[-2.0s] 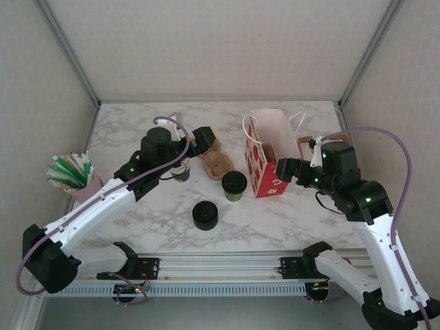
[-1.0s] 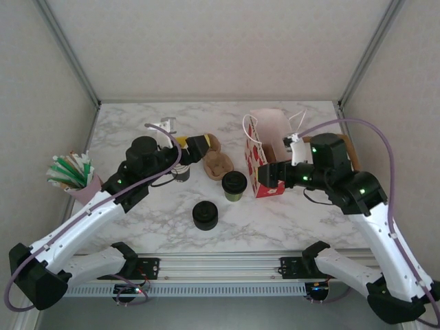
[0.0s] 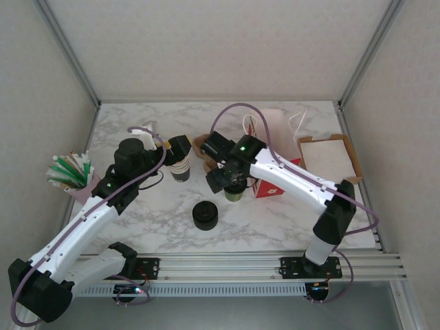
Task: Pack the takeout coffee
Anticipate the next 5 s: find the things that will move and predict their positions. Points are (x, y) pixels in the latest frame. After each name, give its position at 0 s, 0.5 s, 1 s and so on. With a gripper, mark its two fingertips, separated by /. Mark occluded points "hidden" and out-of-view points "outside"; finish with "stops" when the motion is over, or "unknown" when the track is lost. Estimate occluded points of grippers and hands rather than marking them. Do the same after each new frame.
robot's right gripper: (217, 184)/(238, 174) (226, 183)/(248, 174) (224, 185)/(245, 177) (225, 184)/(245, 175) (225, 183)/(245, 175) (225, 185)/(244, 177) (225, 184)/(244, 177) (226, 184)/(244, 177) (226, 184)/(243, 177) (226, 185)/(243, 178) (223, 183)/(240, 175)

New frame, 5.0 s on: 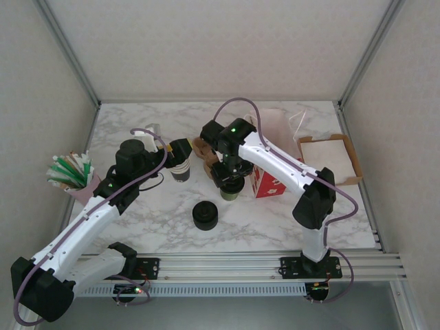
green coffee cup with black lid: (232, 185) (227, 179) (233, 160) (253, 138) (269, 136) (281, 136) (279, 144) (278, 152) (280, 160) (281, 170) (280, 173)
red and white paper bag: (271, 154) (271, 154) (271, 154) (271, 154) (271, 154) (271, 154) (271, 154) (271, 155) (273, 162) (274, 170) (274, 171)
robot's left gripper: (171, 146)/(188, 141) (170, 140)/(188, 135) (174, 123)/(193, 117) (196, 101)/(214, 94) (216, 89)/(233, 84) (233, 98)/(246, 96) (240, 103)/(252, 102) (250, 111)/(261, 111) (257, 130)/(266, 131) (259, 135)/(268, 137) (242, 123)/(252, 122)
robot's right gripper: (223, 183)/(240, 175) (221, 178)/(239, 169) (229, 161)/(249, 153) (258, 137)/(280, 132) (279, 127)/(301, 125) (275, 132)/(296, 131) (272, 141)/(292, 139) (272, 148)/(291, 146) (276, 156)/(295, 155) (274, 166)/(292, 164) (274, 169)/(293, 167)

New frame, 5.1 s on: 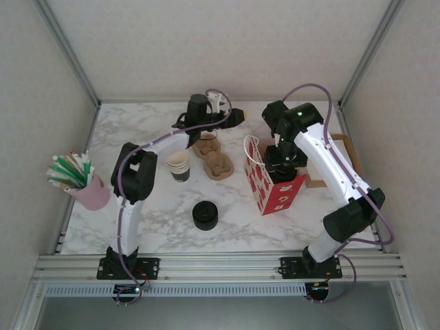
robot's left gripper: (236, 118)/(246, 116) (217, 115)/(229, 112) (208, 126)/(221, 126) (221, 136)/(232, 136) (235, 146)/(245, 146) (242, 145)/(248, 146) stops
robot's right gripper: (274, 170)/(293, 167) (274, 174)/(293, 171) (273, 176)/(291, 173) (273, 181)/(291, 177) stops

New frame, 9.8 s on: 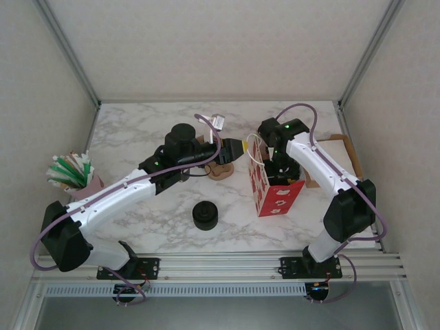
robot's left gripper: (239, 144)/(247, 144) (239, 144)/(247, 144) (239, 144)/(247, 144) (239, 143)/(247, 144) (239, 144)/(247, 145) (241, 147)/(250, 149) (241, 149)/(251, 151) (242, 150)/(252, 151) stops

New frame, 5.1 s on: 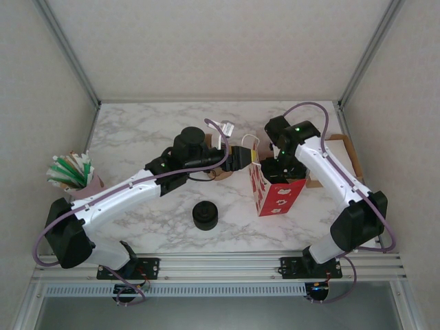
robot's left gripper: (245, 151)/(255, 153) (245, 151)/(255, 154) (244, 152)/(255, 154) (244, 151)/(254, 153) (244, 151)/(254, 153) (242, 148)/(253, 151) (235, 141)/(247, 145) (223, 136)/(239, 143) (193, 145)/(211, 152) (179, 152)/(199, 155) (174, 158)/(197, 158)
robot's right gripper: (267, 180)/(291, 179) (267, 180)/(291, 179) (269, 179)/(292, 178) (272, 177)/(292, 176) (274, 174)/(293, 173) (276, 168)/(294, 167) (281, 161)/(299, 161) (289, 165)/(309, 165) (290, 181)/(317, 181) (291, 191)/(318, 193) (293, 187)/(319, 192)

